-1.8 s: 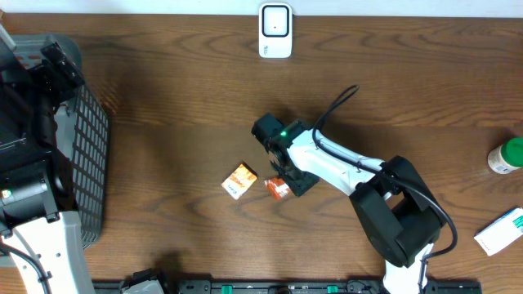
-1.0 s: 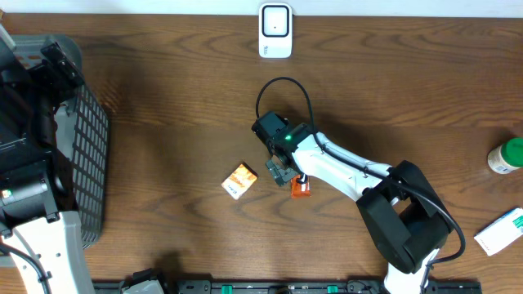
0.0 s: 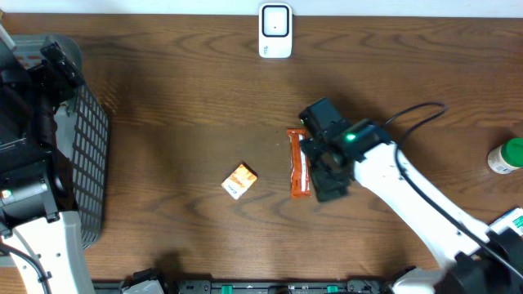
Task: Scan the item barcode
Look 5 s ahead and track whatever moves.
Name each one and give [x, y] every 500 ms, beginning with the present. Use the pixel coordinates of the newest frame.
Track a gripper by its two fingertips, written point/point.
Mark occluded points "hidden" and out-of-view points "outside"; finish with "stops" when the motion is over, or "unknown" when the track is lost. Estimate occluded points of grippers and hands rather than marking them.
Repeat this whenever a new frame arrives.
red snack bar: [299, 163] [299, 163] [299, 163] [298, 163] hidden [311, 148] [311, 148] [311, 146] [310, 139] stops
robot's left gripper: [1, 64]/[52, 41] [6, 64]/[55, 41] [18, 64]/[64, 43] [20, 64]/[65, 43] [18, 63]/[64, 41] [1, 39]/[51, 19] outside/[53, 31] [13, 45]/[66, 29] [22, 45]/[72, 29] stops
robot's right gripper: [308, 155]/[320, 192] [295, 151]/[311, 179] [289, 158]/[289, 158] [285, 179]/[285, 179] [321, 188]/[321, 188] [308, 168]/[345, 171] [324, 167]/[343, 203] [323, 154]/[326, 186] [318, 145]/[325, 176] [312, 124]/[329, 152] [316, 116]/[335, 143]

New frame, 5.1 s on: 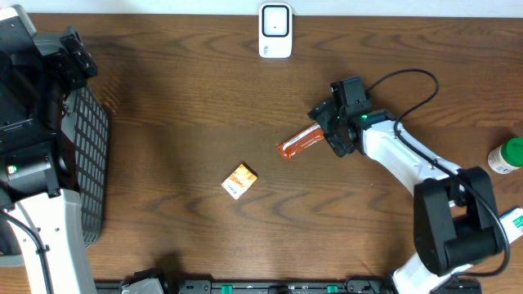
red snack bar: [309, 136] [314, 131] [319, 125] [324, 119] [320, 87] hidden [294, 7] [267, 17] [267, 22] [343, 56] [450, 116]
robot's left gripper: [22, 46]/[73, 30] [22, 46]/[73, 31] [23, 47]/[73, 31] [23, 47]/[73, 31] [24, 49]/[74, 33] [24, 49]/[74, 33] [24, 49]/[74, 33] [27, 53]/[77, 37] [58, 101]/[102, 85] [69, 123]/[112, 106] [69, 122]/[112, 106]
robot's right gripper: [313, 113]/[332, 139] [313, 130]/[319, 138] [317, 129]/[317, 129] [324, 110]/[324, 110] [328, 89]/[329, 89] [310, 46]/[311, 46] outside [255, 11]/[255, 10] [259, 20]/[259, 20] [378, 1]/[378, 1] [504, 99]/[504, 99]

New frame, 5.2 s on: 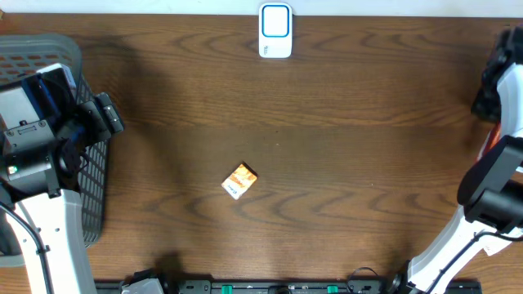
red snack bar: [494, 140] [482, 153] stops
small orange and white packet: [239, 180] [239, 180] [239, 180] [239, 180] [239, 180] hidden hidden [251, 182] [250, 141] [249, 100] [263, 31]
robot's right gripper: [500, 122]/[518, 126] [429, 66]/[474, 72] [251, 115]/[284, 94] [232, 177]/[259, 149] [223, 191]/[248, 162] [227, 197]/[252, 169] [230, 193]/[248, 175] [240, 187]/[259, 175] [245, 174]/[267, 169] [238, 108]/[259, 104] [256, 25]/[281, 21]

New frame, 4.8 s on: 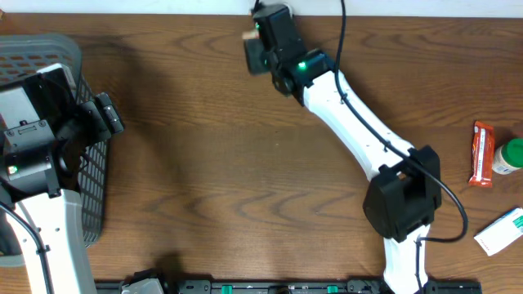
small orange and white packet: [256, 40] [274, 18] [273, 9] [276, 18] [304, 68] [311, 80] [311, 81] [318, 86] [334, 96] [438, 101] [471, 116]
robot's right gripper: [250, 42]/[271, 38] [267, 19]/[289, 16] [265, 11]/[287, 7] [266, 28]/[289, 24] [343, 36]/[376, 32] [323, 85]/[361, 84] [288, 86]/[320, 75] [306, 77]/[314, 73] [322, 89]/[322, 89] [444, 86]/[444, 86] [474, 113]/[517, 130]

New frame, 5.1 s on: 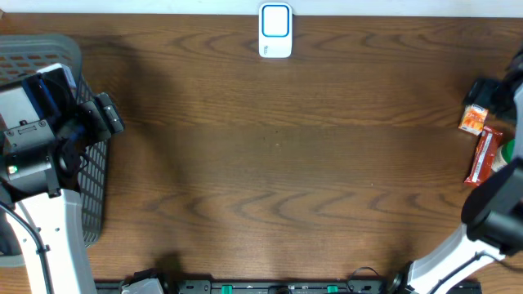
robot's left gripper: [69, 122]/[112, 105] [49, 74]/[95, 60] [31, 22]/[90, 22] outside/[76, 131] [29, 149]/[113, 154] [74, 181]/[152, 195] [83, 224]/[163, 239] [77, 261]/[160, 272] [65, 259]/[150, 264] [65, 259]/[150, 264] [91, 227]/[164, 242]
robot's right gripper: [481, 94]/[521, 114] outside outside outside [482, 172]/outside [485, 254]/outside [465, 207]/outside [422, 161]/[466, 167] [402, 156]/[434, 166] [394, 160]/[425, 171] [394, 160]/[425, 171]

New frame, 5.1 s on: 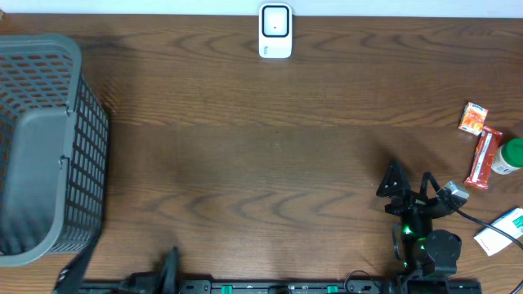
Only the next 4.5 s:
robot's left gripper: [106, 225]/[173, 245] [135, 178]/[187, 200] [155, 161]/[196, 178] [141, 166]/[182, 171] [129, 171]/[168, 166] stops

